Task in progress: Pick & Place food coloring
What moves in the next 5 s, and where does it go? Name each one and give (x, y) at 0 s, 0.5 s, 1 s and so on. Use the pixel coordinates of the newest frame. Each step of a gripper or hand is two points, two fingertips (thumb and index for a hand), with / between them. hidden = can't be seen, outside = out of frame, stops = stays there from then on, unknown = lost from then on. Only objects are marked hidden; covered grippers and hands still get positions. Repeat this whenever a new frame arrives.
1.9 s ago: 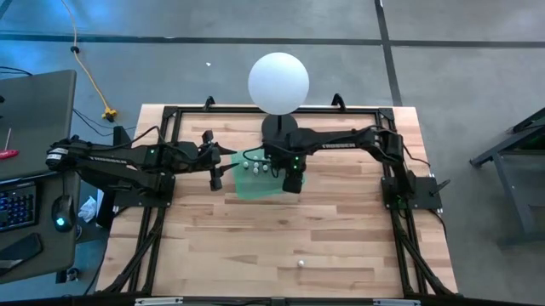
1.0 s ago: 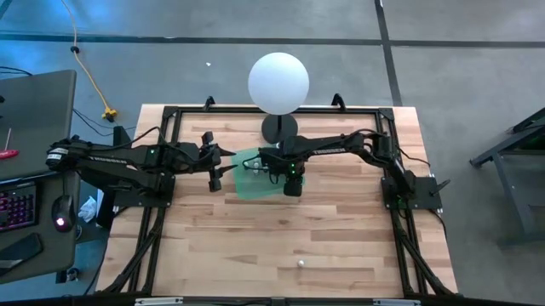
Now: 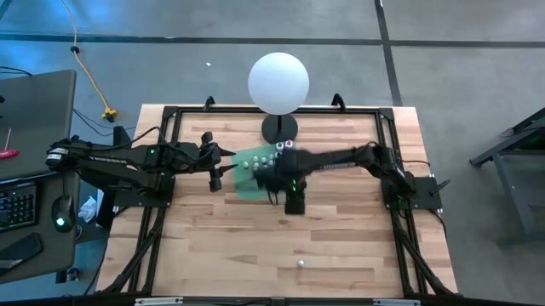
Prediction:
robot's left gripper: (235, 154)/(237, 164) (236, 155)/(238, 165) (236, 157)/(238, 167) (236, 158)/(238, 167) (235, 158)/(237, 168) (234, 158)/(236, 168) (219, 153)/(222, 162) stops
robot's right gripper: (298, 194)/(298, 187) (291, 260)/(290, 252) (297, 270)/(296, 262) (301, 266)/(300, 259) (300, 267)/(300, 260) (297, 257)/(297, 253) (288, 200)/(289, 197) (282, 169)/(283, 166) (287, 179)/(287, 175) (288, 178)/(288, 172) (284, 178)/(285, 170)

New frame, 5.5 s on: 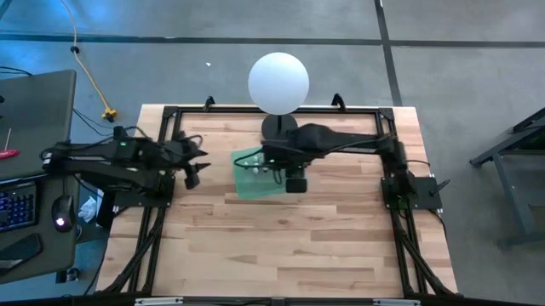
robot's left gripper: (209, 154)/(212, 163) (182, 145)/(184, 154) (193, 142)/(194, 153) (205, 149)/(206, 159) (209, 152)/(210, 161) (212, 158)/(213, 167) (214, 161)/(214, 170) stops
robot's right gripper: (290, 169)/(290, 161) (302, 181)/(300, 173) (324, 171)/(324, 163) (335, 176)/(334, 168) (337, 178)/(337, 170) stops

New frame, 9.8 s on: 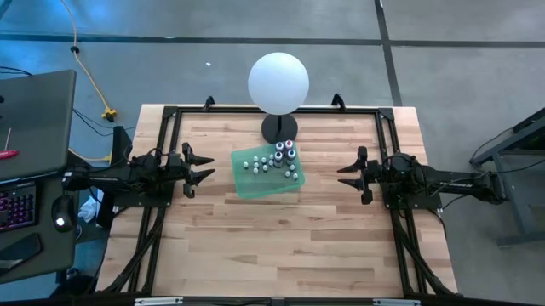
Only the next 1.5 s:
human hand: outside (29, 221)/(45, 205) (45, 216)/(53, 203) (49, 214)/(55, 203)

